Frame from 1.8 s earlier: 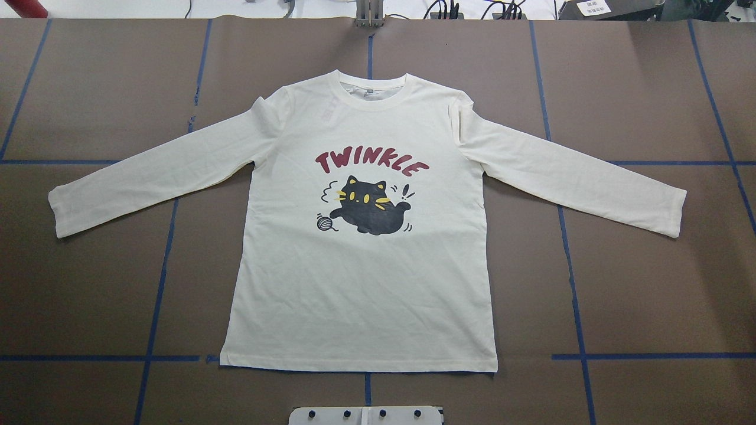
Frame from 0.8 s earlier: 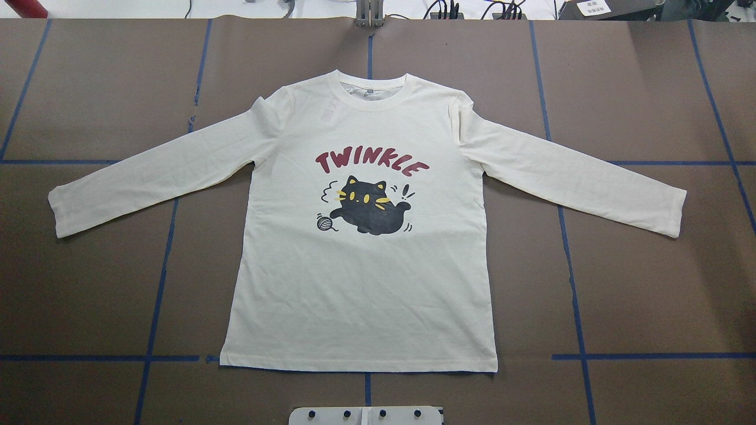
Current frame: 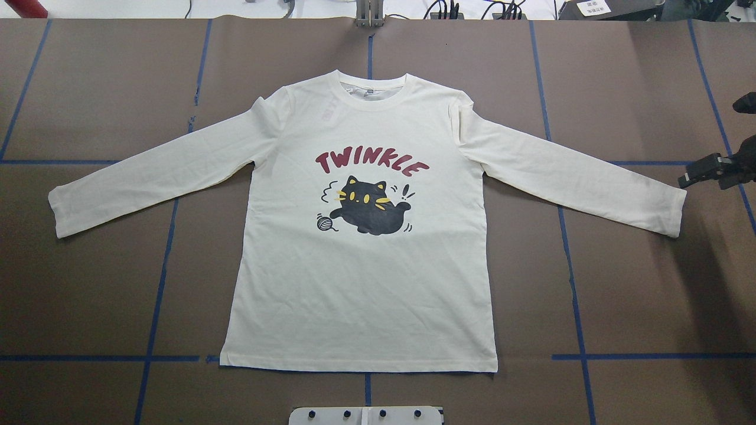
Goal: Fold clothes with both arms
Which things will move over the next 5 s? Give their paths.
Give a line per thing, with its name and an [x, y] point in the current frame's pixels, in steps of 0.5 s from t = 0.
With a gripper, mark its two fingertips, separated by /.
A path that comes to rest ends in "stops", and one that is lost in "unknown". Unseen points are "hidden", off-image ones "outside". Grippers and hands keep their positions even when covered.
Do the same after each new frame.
white long-sleeve shirt: [365, 223] [365, 223] [365, 223] [365, 223] [360, 223] [349, 224] [339, 228] stops
robot's left gripper: outside outside outside outside outside outside outside outside outside [2, 195]/[39, 195] [42, 195]/[75, 196]
robot's right gripper: [683, 186]/[720, 187] [663, 194]/[699, 198] [668, 200]/[689, 202] [671, 197]/[672, 197] [625, 175]/[626, 175] [428, 144]/[428, 145] [277, 151]/[277, 151] [238, 164]/[240, 165] [218, 158]/[244, 169] [289, 128]/[331, 152] [375, 133]/[415, 156]

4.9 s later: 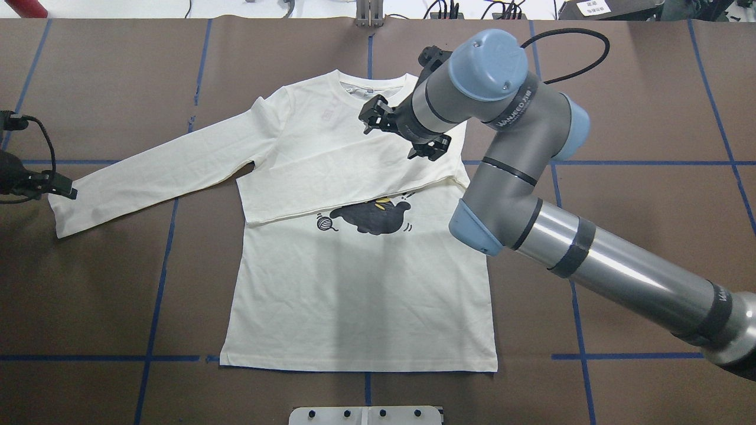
white long-sleeve shirt: [339, 228] [339, 228] [339, 228] [344, 228] [351, 229] [357, 229] [361, 230] stops
robot's left gripper: [41, 196]/[75, 196] [45, 194]/[74, 195] [45, 197]/[71, 198] [63, 195]/[70, 195] [116, 172]/[117, 172] [293, 169]/[294, 169] [455, 197]/[456, 197] [481, 195]/[485, 194] [437, 190]/[473, 178] [335, 207]/[371, 199] [311, 211]/[347, 203]
robot's right gripper: [365, 131]/[405, 154] [380, 138]/[420, 159] [377, 138]/[417, 160] [379, 137]/[420, 159] [444, 138]/[484, 160] [599, 131]/[638, 144] [644, 144]/[684, 152] [644, 147]/[684, 155] [572, 187]/[614, 199] [486, 285]/[527, 300] [477, 342]/[511, 360]

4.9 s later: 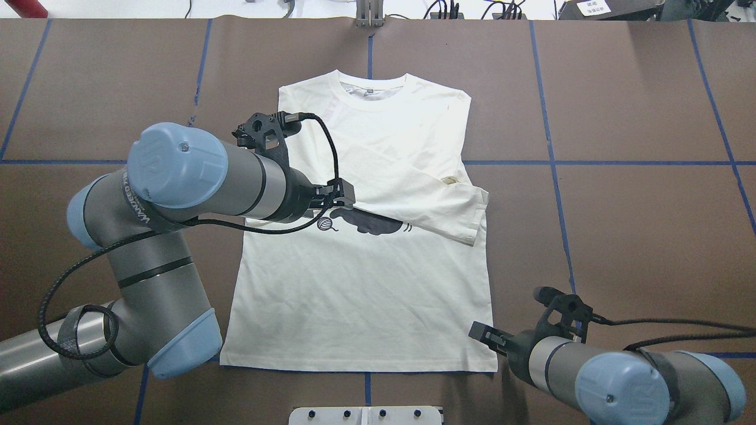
white long-sleeve shirt: [365, 231] [365, 231] [365, 231] [365, 231] [365, 231] [375, 238] [383, 244] stops
robot's left gripper: [313, 211]/[349, 203] [309, 211]/[346, 202] [300, 214]/[336, 206] [298, 215]/[334, 207] [280, 223]/[316, 214] [260, 273]/[296, 262] [244, 338]/[280, 326] [241, 371]/[279, 358] [245, 386]/[278, 375] [247, 388]/[273, 379] [258, 385]/[258, 384]
robot's right gripper: [475, 336]/[511, 354] [483, 355]/[506, 369] [483, 361]/[501, 370] [487, 365]/[495, 369] [491, 366]/[491, 366] [516, 369]/[517, 370] [530, 371]/[531, 371] stops

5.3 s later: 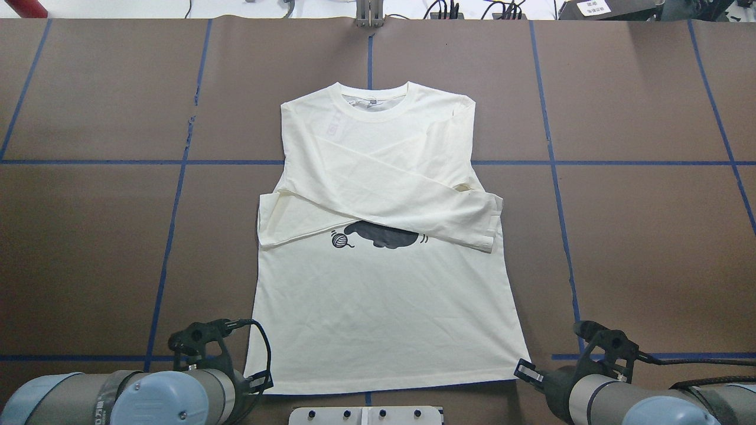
white long-sleeve shirt: [380, 247] [375, 253] [371, 257] [371, 241] [372, 200] [371, 187] [370, 174] stops
robot's left gripper: [248, 386]/[249, 385] [223, 388]/[224, 388] [223, 390]/[223, 390] [239, 337]/[240, 336] [250, 202]/[251, 202] [240, 139]/[241, 139] [255, 118]/[256, 118] [255, 116]/[258, 115] [242, 120]/[260, 112] stops
robot's right gripper: [526, 373]/[527, 374] [512, 382]/[513, 383] [508, 393]/[509, 394] [511, 337]/[511, 337] [497, 238]/[498, 238] [487, 154]/[488, 154] [483, 126]/[484, 126] [477, 119]/[479, 120] [468, 148]/[491, 162] [482, 213]/[508, 230] [472, 222]/[496, 241]

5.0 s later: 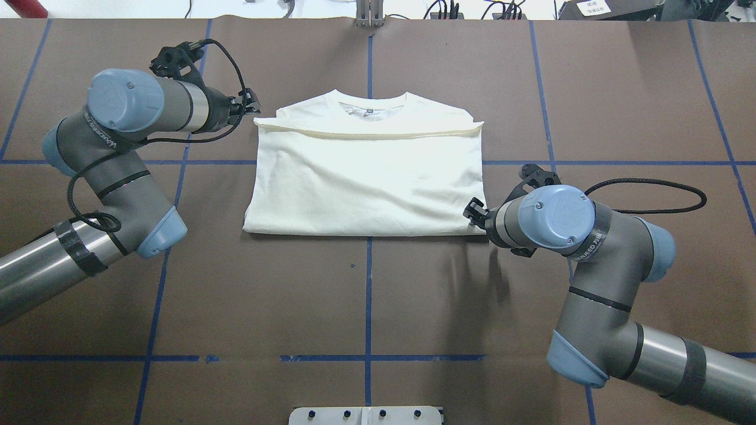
white long-sleeve shirt: [370, 169] [370, 169] [396, 207] [422, 258] [437, 295] [437, 295] [437, 295] [436, 295] [430, 287] [401, 255] [372, 223]
robot's left gripper: [238, 119]/[258, 110] [238, 120]/[257, 110] [240, 119]/[260, 109] [251, 127]/[270, 118] [263, 183]/[287, 167] [289, 269]/[314, 252] [296, 282]/[318, 268] [295, 273]/[312, 262] [296, 248]/[297, 248] [281, 168]/[282, 168] [295, 103]/[297, 102]
robot's right gripper: [472, 223]/[496, 241] [479, 227]/[491, 235] [492, 259]/[493, 259] [504, 395]/[505, 395] [485, 390]/[517, 411] [496, 299]/[540, 336] [499, 278]/[541, 315] [497, 281]/[538, 316] [495, 282]/[536, 316] [488, 280]/[529, 315] [444, 270]/[484, 303]

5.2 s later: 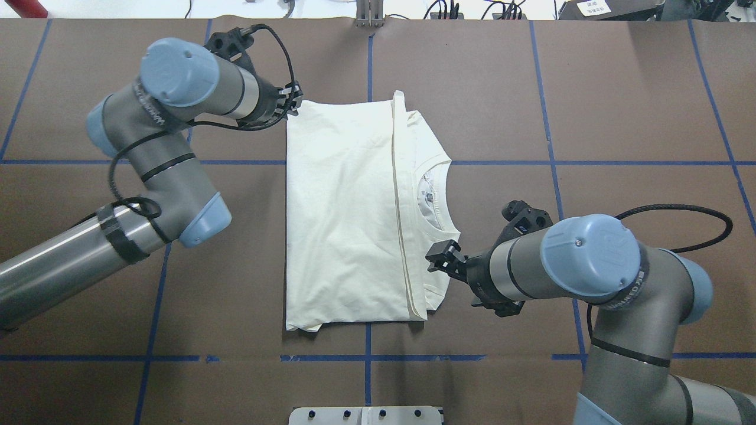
robot's left gripper: [287, 116]/[293, 113] [253, 156]/[278, 145] [256, 162]/[281, 151] [257, 165]/[282, 154] [258, 165]/[283, 153] [258, 164]/[283, 153] [258, 164]/[283, 153] [258, 165]/[283, 153] [284, 225]/[308, 210] [285, 303]/[308, 287] [287, 333]/[310, 317]
robot's right gripper: [432, 268]/[472, 299] [404, 275]/[449, 290] [395, 292]/[439, 290] [429, 291]/[473, 283] [451, 292]/[497, 283] [418, 277]/[460, 291] [417, 278]/[443, 295] [434, 288]/[438, 291] [436, 295]/[438, 296] [438, 300]/[440, 301] [438, 303]/[440, 304]

